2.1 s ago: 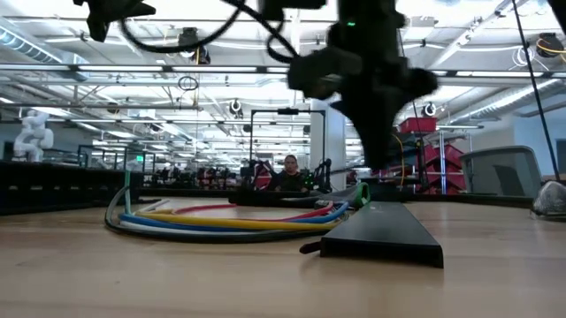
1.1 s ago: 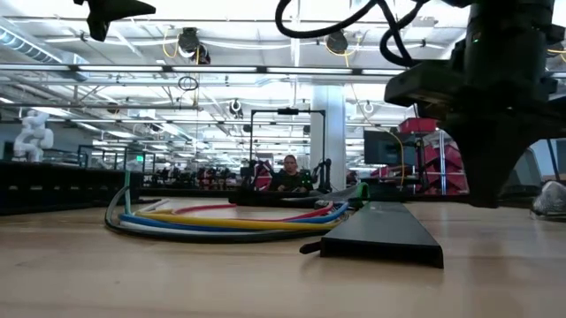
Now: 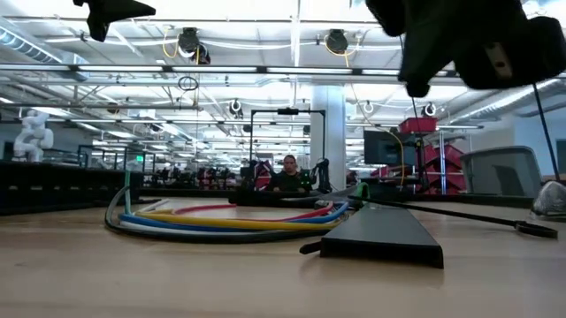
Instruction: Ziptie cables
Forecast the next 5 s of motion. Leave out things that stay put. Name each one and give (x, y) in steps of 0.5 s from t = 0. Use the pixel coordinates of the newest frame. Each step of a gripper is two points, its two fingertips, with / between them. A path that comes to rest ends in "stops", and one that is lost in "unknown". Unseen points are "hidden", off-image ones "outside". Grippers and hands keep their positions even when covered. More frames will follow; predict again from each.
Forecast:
multicolored cable bundle: (228, 219) (228, 219) (228, 219) (228, 219) (222, 206) (215, 193) (282, 203) (399, 228) (155, 230) (159, 205) (192, 167)
black zip tie: (460, 215) (460, 215) (460, 215) (460, 215) (460, 215) (460, 215) hidden hidden (424, 226) (394, 221) (394, 221)
long black duct cover: (382, 228) (382, 228) (382, 228) (382, 228) (383, 228) (384, 228) (332, 241) (245, 263) (88, 238) (124, 223) (153, 216)
green-handled scissors: (341, 196) (341, 196) (341, 196) (341, 196) (341, 196) (341, 196) (341, 196) (341, 196) hidden (265, 193) (265, 193)
robot's right gripper: (407, 81)/(408, 83) (328, 149)/(329, 149) (310, 167)/(336, 177) (304, 200)/(332, 209) (320, 233)/(327, 234) (279, 139)/(282, 141) (406, 50)/(408, 53) (427, 193)/(431, 195) (275, 225)/(279, 228) (248, 191)/(250, 193) (245, 75)/(246, 77)

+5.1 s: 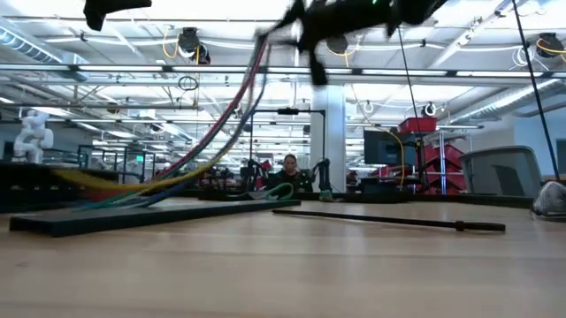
multicolored cable bundle: (199, 159) (349, 93) (410, 119) (334, 140) (258, 160) (181, 181) (181, 190) (181, 195) (186, 199) (195, 201) (194, 201)
long black duct cover: (159, 215) (159, 215) (159, 215) (159, 215) (159, 215) (159, 215) (139, 220) (133, 222) stops
robot's left gripper: (157, 4)/outside outside (245, 10)/outside outside outside outside outside outside outside outside outside
robot's right gripper: (258, 33)/(258, 35) outside (384, 15)/(385, 16) (359, 18)/(360, 20) outside (256, 94)/(258, 96) (291, 151)/(292, 152) (293, 154)/(307, 162) (367, 173)/(382, 178) (370, 175)/(351, 171) (360, 209)/(330, 201)

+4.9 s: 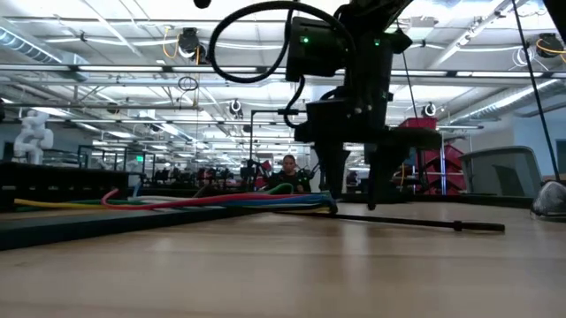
multicolored cable bundle: (195, 201) (193, 201) (193, 201) (190, 198) (185, 184) (185, 167) (199, 195) (201, 197) stops
robot's right gripper: (365, 206)/(336, 198) (349, 208)/(320, 198) (340, 214)/(310, 204) (328, 219)/(326, 218) (301, 161)/(301, 162) (286, 146)/(287, 148) (312, 198)/(315, 201) (310, 195)/(316, 206) (360, 182)/(356, 181) (432, 172)/(438, 179) (457, 196)/(474, 200)

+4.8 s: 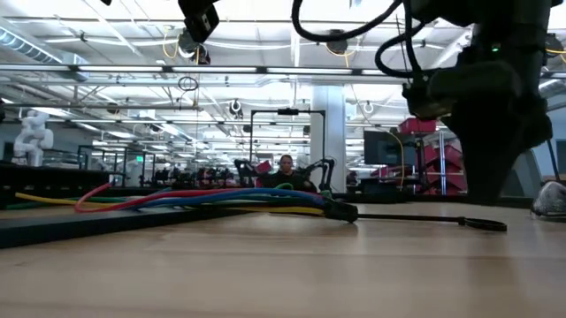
black zip tie: (393, 218) (393, 218) (400, 218) (399, 218) (398, 216) (401, 212) (382, 170) (369, 119) (391, 137) (385, 155) (378, 174)
robot's left gripper: outside outside outside outside outside outside outside (245, 1)/outside (269, 76)/(261, 46) (284, 117)/(279, 94) (290, 166)/(286, 157)
robot's right gripper: (472, 198)/(484, 201) (464, 204)/(484, 206) (470, 226)/(490, 228) (436, 216)/(447, 217) (447, 231)/(456, 230) (464, 236)/(464, 236) (417, 180)/(417, 180) (382, 94)/(382, 94) (429, 174)/(429, 174) (402, 195)/(402, 195) (395, 192)/(395, 192)

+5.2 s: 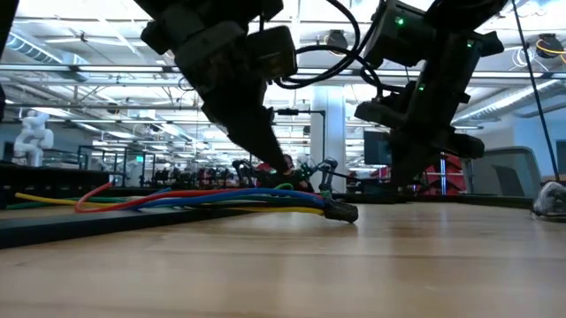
multicolored cable bundle: (203, 201) (202, 201) (199, 186) (193, 172) (185, 175) (183, 174) (187, 174) (193, 189) (196, 180) (201, 186) (205, 184)
black zip tie: (376, 181) (373, 181) (358, 195) (336, 209) (314, 210) (305, 210) (305, 210) (307, 210) (314, 211) stops
robot's left gripper: (285, 170)/(282, 162) (285, 212)/(285, 213) (273, 206)/(274, 206) (263, 180)/(264, 179) (240, 182)/(240, 182) (235, 184)/(235, 183) (253, 179)/(253, 179) (267, 203)/(268, 203) (279, 178)/(280, 176) (284, 193)/(286, 192) (281, 192)/(282, 191)
robot's right gripper: (393, 191)/(393, 191) (388, 190)/(388, 190) (383, 189)/(383, 189) (337, 210)/(337, 210) (328, 199)/(330, 200) (306, 186)/(327, 198) (340, 148)/(356, 154) (359, 135)/(374, 139) (363, 137)/(377, 141) stops

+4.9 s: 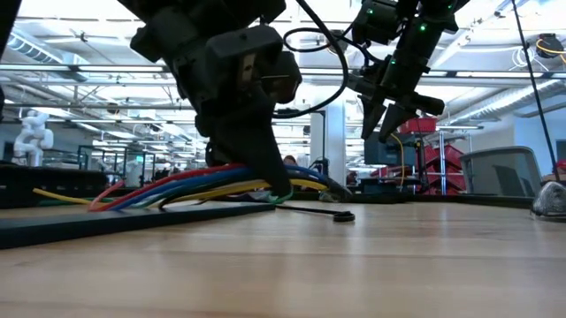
multicolored cable bundle: (205, 184) (205, 186) (208, 194) (212, 205) (210, 205) (207, 205) (205, 205) (220, 205) (228, 205) stops
black zip tie: (314, 211) (314, 211) (313, 211) (311, 212) (309, 212) (306, 212) (301, 212) (312, 213) (317, 214) (320, 214) (322, 216)
robot's left gripper: (285, 191)/(286, 189) (282, 194)/(283, 192) (278, 217)/(279, 216) (264, 237)/(265, 237) (259, 241)/(259, 241) (249, 247)/(250, 247) (252, 242)/(252, 242) (267, 232)/(268, 232) (279, 226)/(280, 225) (275, 228)/(275, 228) (275, 226)/(274, 225)
robot's right gripper: (364, 138)/(378, 141) (364, 138)/(378, 141) (363, 138)/(377, 141) (381, 144)/(394, 149) (330, 181)/(345, 191) (306, 207)/(323, 215) (311, 202)/(327, 207) (310, 178)/(323, 182) (297, 191)/(311, 198) (317, 210)/(331, 215) (310, 187)/(319, 189)

